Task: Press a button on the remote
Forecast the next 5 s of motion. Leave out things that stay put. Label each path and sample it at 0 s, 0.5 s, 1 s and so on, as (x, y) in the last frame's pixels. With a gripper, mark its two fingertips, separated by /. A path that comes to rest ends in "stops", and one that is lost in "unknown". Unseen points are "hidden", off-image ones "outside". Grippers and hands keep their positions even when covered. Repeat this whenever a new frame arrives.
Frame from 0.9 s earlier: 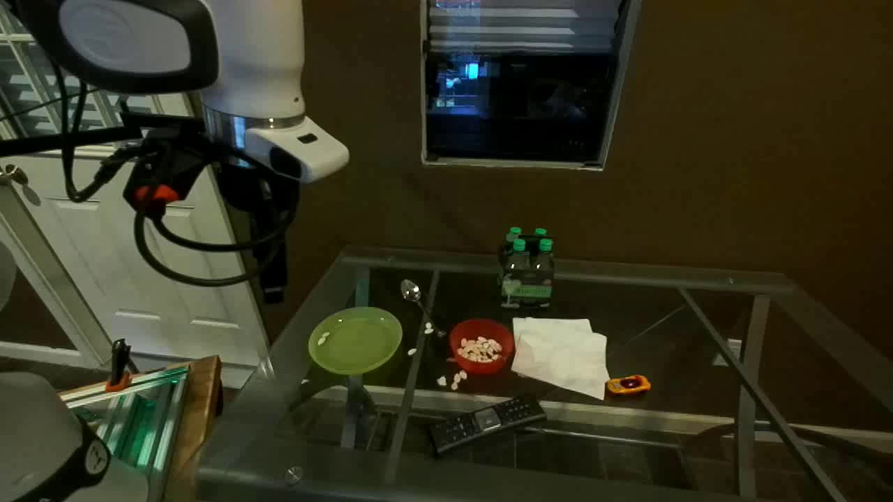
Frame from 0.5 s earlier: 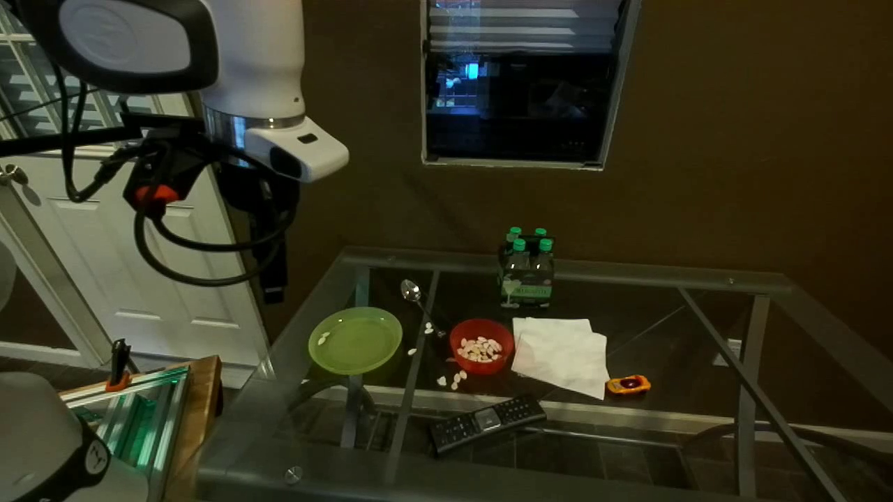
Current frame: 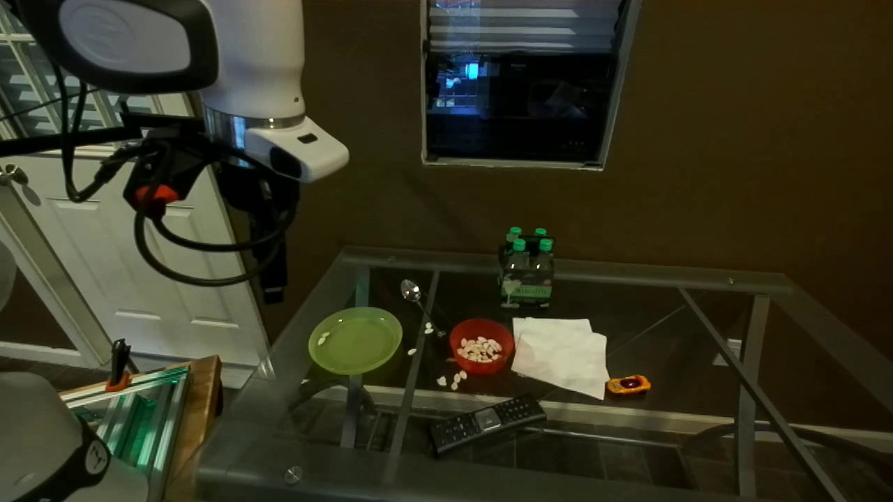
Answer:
gripper: (275, 301)/(270, 260) (275, 301)/(270, 260) (290, 306)/(282, 263) (327, 340)/(322, 310) (369, 361)/(368, 360) (402, 392)/(401, 392) (409, 408)/(409, 407) (408, 411)/(408, 411) (415, 428)/(414, 427) (421, 430)/(421, 429) (428, 426)/(428, 425)

